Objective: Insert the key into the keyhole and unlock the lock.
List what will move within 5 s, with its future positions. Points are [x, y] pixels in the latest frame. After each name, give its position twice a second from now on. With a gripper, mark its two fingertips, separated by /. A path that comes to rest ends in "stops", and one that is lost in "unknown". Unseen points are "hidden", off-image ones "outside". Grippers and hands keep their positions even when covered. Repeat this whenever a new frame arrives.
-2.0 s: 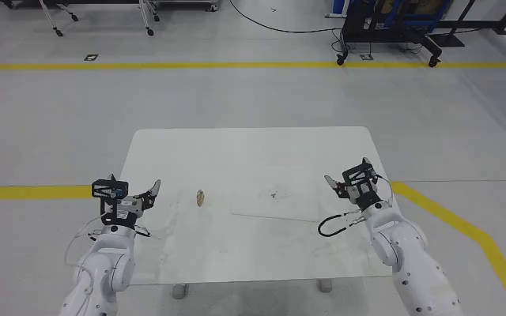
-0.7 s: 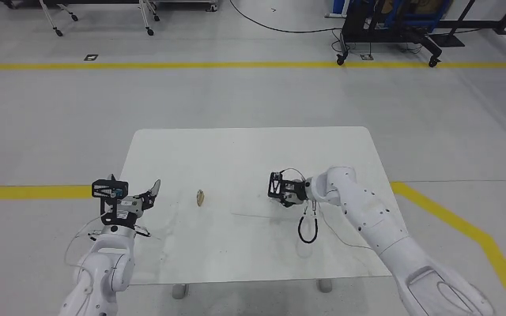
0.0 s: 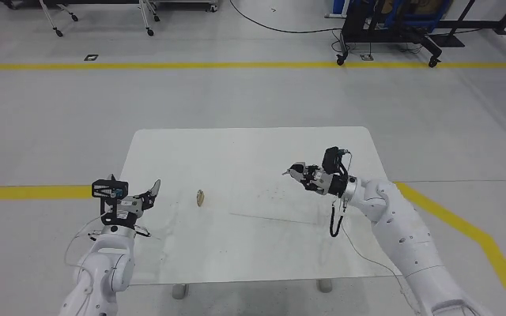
small silver key: [287, 172] [286, 165] [260, 168] [233, 170] [222, 173] [220, 175] [218, 178] [217, 179] [219, 187] [220, 193] [222, 194]
robot's left gripper: [115, 176]/[165, 182] [115, 176]/[165, 182] [149, 182]/[180, 182] [197, 185]/[191, 178] [212, 181]/[217, 183] [217, 180]/[220, 182] [215, 178]/[218, 179] [217, 179]/[217, 179] [217, 185]/[217, 185] [222, 192]/[222, 192] [216, 188]/[218, 189]
robot's right gripper: [288, 170]/[288, 170] [290, 163]/[290, 162] [274, 167]/[274, 167] [228, 168]/[228, 168] [225, 170]/[225, 170] [222, 174]/[221, 174] [219, 176]/[219, 176] [220, 174]/[220, 174] [224, 183]/[223, 182] [223, 193]/[223, 192] [227, 195]/[227, 194]

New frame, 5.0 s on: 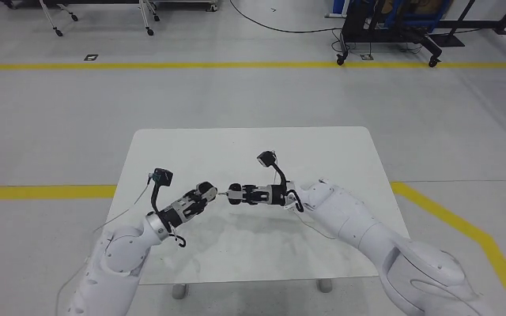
small silver key: [222, 194] [236, 186] [241, 182] stops
robot's left gripper: [216, 188]/[218, 189] [176, 188]/[210, 209] [185, 186]/[215, 207] [198, 193]/[199, 193] [204, 188]/[204, 188] [202, 186]/[203, 186] [204, 192]/[204, 192] [199, 197]/[200, 197] [198, 201]/[199, 201] [197, 199]/[200, 201] [197, 196]/[206, 201]
robot's right gripper: [227, 195]/[227, 194] [238, 187]/[238, 187] [244, 184]/[244, 184] stops

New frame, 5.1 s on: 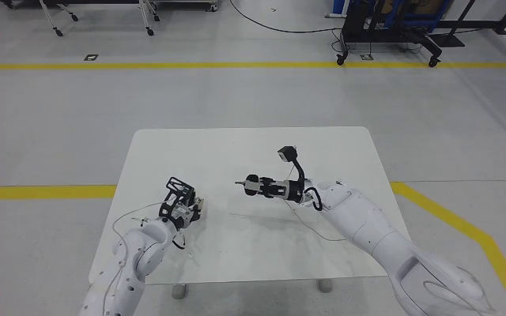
small silver key: [241, 182] [241, 182] [241, 182] [241, 180] [237, 173] [213, 189] [206, 181] [220, 160] [222, 155] [218, 160] [226, 155]
brass padlock: [198, 204] [199, 202] [207, 194] [208, 191] [203, 177] [206, 172] [209, 171] [210, 173] [218, 185] [210, 189] [199, 176]
robot's left gripper: [197, 196]/[206, 201] [198, 200]/[199, 200] [209, 188]/[209, 188] [209, 188]/[209, 188] [197, 171]/[197, 170] [203, 168]/[203, 168] [206, 170]/[206, 170] [205, 171]/[205, 170] [215, 182]/[215, 182] [216, 179]/[216, 179] [201, 167]/[201, 167]
robot's right gripper: [244, 184]/[244, 184] [244, 184]/[244, 184] [244, 184]/[244, 184] [244, 184]/[244, 184] [242, 171]/[242, 171] [213, 194]/[213, 194] [207, 184]/[207, 184] [227, 157]/[227, 157] [224, 159]/[224, 159] [219, 163]/[219, 163] [228, 157]/[228, 157]

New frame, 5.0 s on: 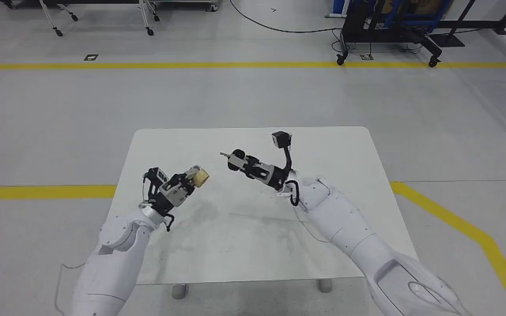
small silver key: [226, 155] [223, 161] [221, 166] [217, 168] [214, 168] [214, 169] [215, 166] [217, 160] [215, 163] [213, 164] [210, 164]
brass padlock: [199, 176] [199, 168] [199, 161] [200, 162] [201, 162] [200, 162] [195, 160] [192, 158] [194, 159] stops
robot's left gripper: [201, 167]/[201, 167] [203, 165]/[203, 164] [200, 151]/[200, 151] [200, 152]/[200, 152] [199, 152]/[199, 152] [201, 153]/[201, 152] [195, 151]/[195, 151] [193, 148]/[193, 148] stops
robot's right gripper: [228, 157]/[228, 157] [230, 160]/[230, 160] [222, 170]/[222, 170] [216, 174]/[216, 174] [218, 170]/[218, 170] [215, 169]/[215, 169] [216, 165]/[216, 165] [221, 158]/[221, 158] [221, 161]/[221, 161] [211, 163]/[211, 162] [211, 162]/[211, 162]

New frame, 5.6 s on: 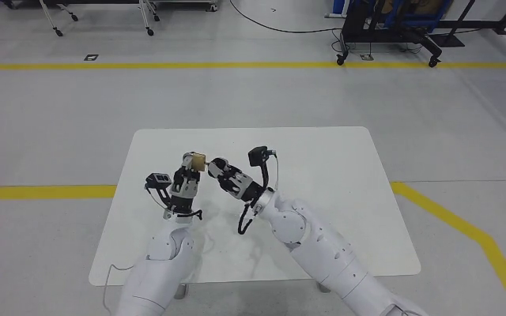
small silver key: [207, 164] [209, 164] [207, 167] [203, 170] [202, 174] [203, 176] stops
brass padlock: [196, 162] [199, 163] [198, 164] [194, 167] [194, 169] [195, 171] [196, 172] stops
robot's left gripper: [192, 151]/[191, 151] [194, 152]/[194, 151] [193, 152]/[193, 152] [194, 158]/[194, 158] [194, 160]/[194, 160] [194, 160]/[194, 160] [196, 161]/[195, 161] [197, 161]/[197, 161] [202, 164]/[202, 164] [199, 163]/[199, 163] [196, 163]/[196, 163]
robot's right gripper: [209, 164]/[209, 164] [211, 165]/[211, 165] [208, 167]/[218, 162] [215, 171]/[235, 158] [211, 182]/[242, 156] [216, 172]/[225, 169] [209, 176]/[215, 174] [208, 177]/[210, 177] [209, 176]/[209, 176] [207, 176]/[213, 176] [215, 171]/[215, 171]

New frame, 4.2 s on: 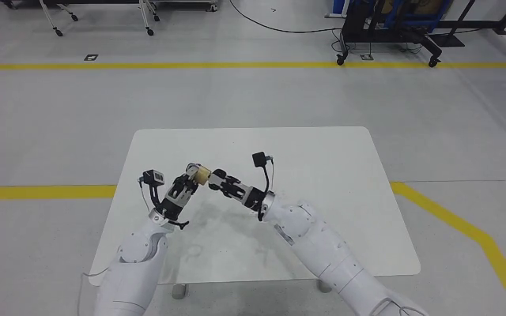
robot's right gripper: [209, 175]/[209, 175] [209, 173]/[215, 173] [213, 176]/[213, 176] [206, 180]/[206, 180] [210, 176]/[212, 173] [221, 166]/[214, 184] [207, 181]/[207, 186] [208, 178]/[208, 184] [210, 179]/[210, 179] [212, 178]/[212, 178] [221, 168]/[209, 188]

